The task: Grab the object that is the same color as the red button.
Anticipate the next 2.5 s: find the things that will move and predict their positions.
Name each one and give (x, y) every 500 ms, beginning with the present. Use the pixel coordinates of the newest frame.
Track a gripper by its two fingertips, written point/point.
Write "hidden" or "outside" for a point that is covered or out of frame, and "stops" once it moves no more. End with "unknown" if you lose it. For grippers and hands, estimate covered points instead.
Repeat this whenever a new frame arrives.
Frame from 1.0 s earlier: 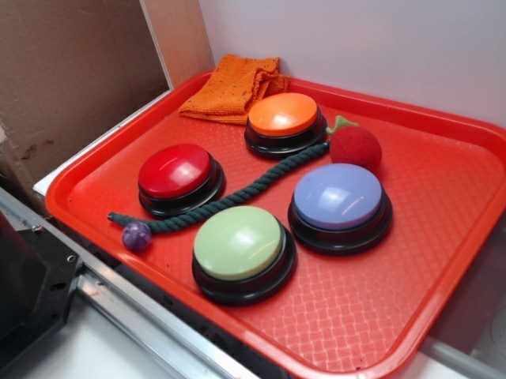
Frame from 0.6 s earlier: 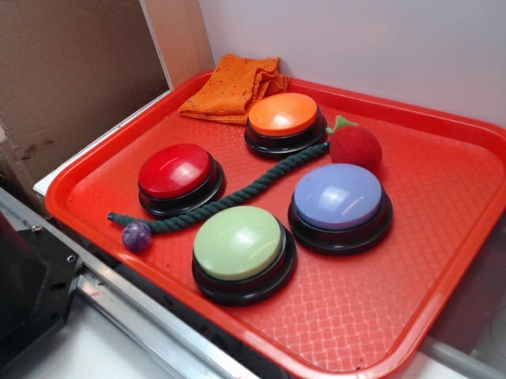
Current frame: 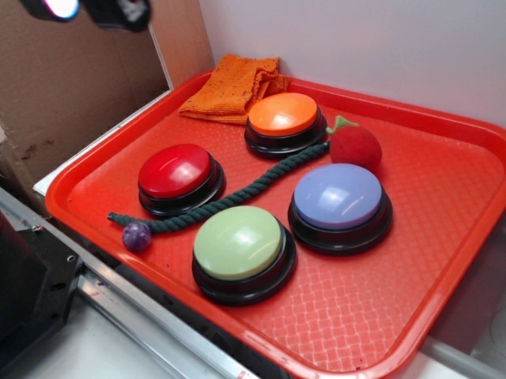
red plush tomato: (355, 147) (355, 147) (355, 147) (355, 147) (349, 140) (343, 133)
robot's right gripper: (83, 15)/(140, 21) (216, 65)/(281, 64) (302, 113)/(368, 112) (340, 151)/(405, 158) (347, 164)/(403, 172) (328, 123)/(370, 131)

